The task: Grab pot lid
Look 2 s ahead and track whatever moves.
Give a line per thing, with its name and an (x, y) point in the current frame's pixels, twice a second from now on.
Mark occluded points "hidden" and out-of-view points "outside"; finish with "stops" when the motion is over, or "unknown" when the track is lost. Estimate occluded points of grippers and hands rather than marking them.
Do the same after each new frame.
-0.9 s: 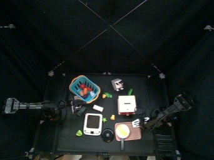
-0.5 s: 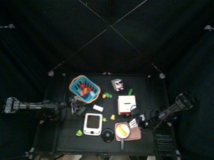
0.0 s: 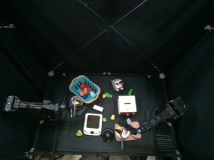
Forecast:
white slotted spatula: (126, 129) (118, 134) (117, 136) (117, 137) (116, 138)
robot's right gripper: (118, 127) (111, 132) (109, 136) stops

